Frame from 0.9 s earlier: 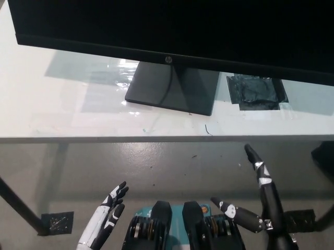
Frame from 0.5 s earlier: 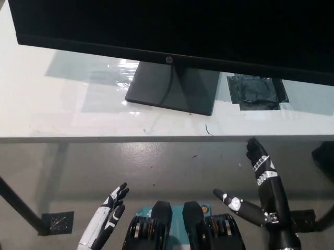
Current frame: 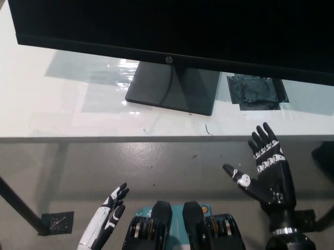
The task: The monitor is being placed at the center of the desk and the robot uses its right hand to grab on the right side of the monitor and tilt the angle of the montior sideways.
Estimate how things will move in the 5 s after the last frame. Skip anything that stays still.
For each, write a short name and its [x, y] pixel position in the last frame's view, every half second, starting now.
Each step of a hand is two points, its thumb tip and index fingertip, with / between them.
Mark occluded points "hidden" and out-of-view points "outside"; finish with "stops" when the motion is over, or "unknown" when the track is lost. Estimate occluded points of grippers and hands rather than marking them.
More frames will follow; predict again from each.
black HP monitor: [175, 40] [175, 40] [175, 40] [175, 40] [175, 40] [175, 39] [174, 39] [171, 37] [168, 34] stops
right robot hand: [224, 166]/[265, 123] [239, 130]/[275, 106] [252, 105]/[272, 98] [254, 95]/[258, 90] [255, 81]/[257, 80] [255, 68]/[251, 72] [252, 62]/[246, 67] [250, 57]/[244, 62] [248, 47]/[243, 54] [245, 22]/[243, 42] [245, 22]/[243, 41]

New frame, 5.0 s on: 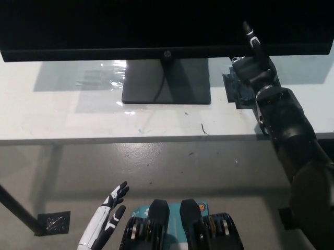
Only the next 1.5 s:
right robot hand: [245, 22]/[243, 41] [257, 64]/[260, 56] [271, 133]/[279, 107] [267, 181]/[295, 134]

